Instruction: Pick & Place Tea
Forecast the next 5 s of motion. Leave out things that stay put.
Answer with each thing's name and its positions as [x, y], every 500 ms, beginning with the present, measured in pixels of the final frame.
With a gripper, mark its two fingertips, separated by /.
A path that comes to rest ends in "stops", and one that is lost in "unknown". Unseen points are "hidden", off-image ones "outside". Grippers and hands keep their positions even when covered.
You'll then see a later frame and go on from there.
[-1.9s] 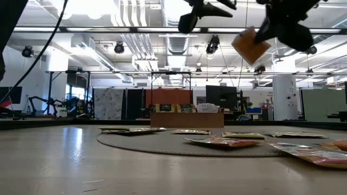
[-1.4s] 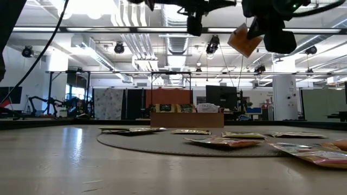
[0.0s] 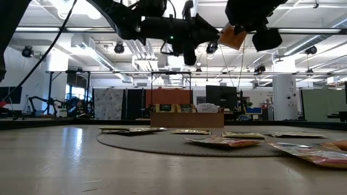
orange and white Tazo tea packet: [232, 36] [228, 35] [228, 33] [229, 33] [229, 34] [228, 36] [224, 40] [205, 53] [188, 64] [195, 57] [202, 51]
robot's left gripper: [216, 37]/[215, 33] [217, 43]/[217, 39] [220, 37]/[219, 33] [222, 37]/[221, 33] [222, 36]/[222, 35] [220, 37]/[220, 36] [216, 40]/[216, 40] [208, 45]/[208, 45] [185, 54]/[185, 54] [187, 41]/[187, 41] [200, 45]/[200, 45]
robot's right gripper: [234, 32]/[234, 32] [230, 31]/[230, 31] [230, 31]/[230, 31] [230, 31]/[230, 31] [230, 32]/[230, 32] [230, 32]/[230, 32] [230, 31]/[229, 24] [255, 23]/[257, 20] [241, 23]/[240, 25] [218, 26]/[217, 28] [214, 28]/[213, 31]

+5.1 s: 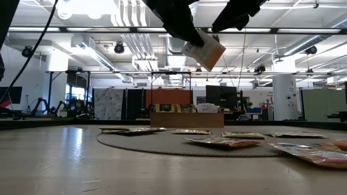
orange and white Tazo tea packet: [204, 50] [207, 47] [209, 45] [209, 38] [205, 24] [201, 10] [199, 8] [197, 21] [207, 48] [210, 53] [208, 56]
robot's left gripper: [200, 45]/[200, 45] [205, 37]/[205, 37] [207, 35]/[207, 35] [192, 40]/[193, 37] [182, 22]/[185, 14] [188, 23]/[191, 14] [196, 19]/[198, 13] [193, 31]/[193, 31] [200, 60]/[200, 60] [203, 64]/[203, 64] [201, 67]/[201, 67]
robot's right gripper: [213, 27]/[213, 31] [215, 32]/[214, 34] [216, 38]/[216, 38] [218, 40]/[218, 40] [212, 19]/[212, 19] [205, 11]/[205, 11] [204, 9]/[204, 9] [210, 27]/[211, 30] [217, 29]/[216, 33] [209, 44]/[208, 46] [209, 48]/[208, 49]

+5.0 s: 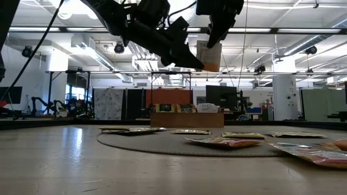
orange and white Tazo tea packet: [208, 56] [209, 61] [209, 81] [207, 98] [207, 107] [208, 111] [208, 114] stops
robot's left gripper: [201, 67]/[201, 67] [199, 69]/[201, 68] [179, 77]/[183, 75] [172, 79]/[176, 78] [168, 84]/[172, 83] [167, 86]/[171, 85] [167, 86]/[171, 85] [169, 86]/[173, 84] [164, 91]/[167, 88] [138, 101]/[139, 98] [168, 66]/[169, 58]
robot's right gripper: [209, 48]/[208, 49] [209, 51]/[209, 51] [209, 71]/[209, 71] [206, 93]/[206, 93] [206, 103]/[206, 103] [207, 104]/[207, 104] [208, 97]/[209, 96] [215, 57]/[215, 58] [235, 58]/[235, 60] [221, 75]/[222, 78] [282, 80]/[282, 83]

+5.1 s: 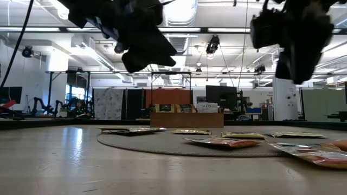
orange and white Tazo tea packet: [340, 145] [340, 145] [340, 145] [340, 145] [340, 145] [340, 145] [340, 145] [340, 145] [338, 145] [326, 145] [318, 144]
robot's left gripper: [173, 63]/[175, 54] [183, 64]/[186, 53] [142, 73]/[147, 67] [121, 82]/[123, 79] [134, 84]/[134, 83] [156, 66]/[154, 60] [167, 60]/[171, 51] [202, 55]/[209, 42] [306, 97]/[324, 81] [302, 130]/[321, 122] [301, 131]/[320, 122]
robot's right gripper: [299, 79]/[298, 83] outside outside [285, 87]/[286, 90] [316, 109]/[318, 112] outside outside outside outside outside [313, 134]/[308, 133]

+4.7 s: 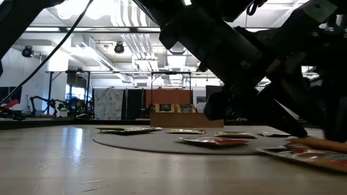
orange and white Tazo tea packet: [321, 145] [316, 143] [317, 143] [319, 142] [315, 132] [311, 127] [274, 85] [240, 44] [225, 49] [211, 59] [206, 54]
robot's left gripper: [302, 130]/[321, 122] [301, 130]/[320, 121] [301, 126]/[323, 117] [292, 141]/[311, 134] [288, 147]/[306, 141] [291, 143]/[310, 136] [265, 68]/[279, 56] [205, 21]/[209, 11] [196, 50]/[198, 41] [194, 56]/[196, 49] [192, 57]/[193, 50]
robot's right gripper: [340, 143]/[332, 142] [319, 120]/[315, 121] outside [342, 145]/[340, 148] [300, 112]/[299, 116] [299, 114]/[299, 115] [273, 84]/[273, 84] [243, 32]/[243, 32] [232, 53]/[232, 53] [214, 57]/[214, 57] [210, 53]/[210, 53]

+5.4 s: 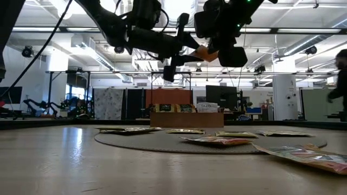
orange and white Tazo tea packet: [205, 54] [206, 54] [194, 65] [181, 76] [172, 78] [169, 70] [169, 74] [173, 72] [174, 72] [172, 62] [170, 53]
robot's left gripper: [202, 59]/[203, 51] [204, 56]/[205, 51] [204, 54]/[204, 54] [195, 62]/[195, 62] [161, 79]/[161, 79] [166, 69]/[166, 69] [166, 76]/[166, 76] [170, 73]/[170, 73] [170, 74]/[170, 74] [162, 71]/[163, 71] [150, 61]/[153, 58]
robot's right gripper: [209, 53]/[209, 53] [209, 53]/[209, 53] [209, 53]/[209, 53] [210, 52]/[210, 52] [194, 57]/[194, 57] [180, 57]/[180, 58] [171, 63]/[172, 64] [171, 67]/[172, 68] [173, 68]/[173, 68] [175, 70]/[175, 70] [172, 49]/[172, 49]

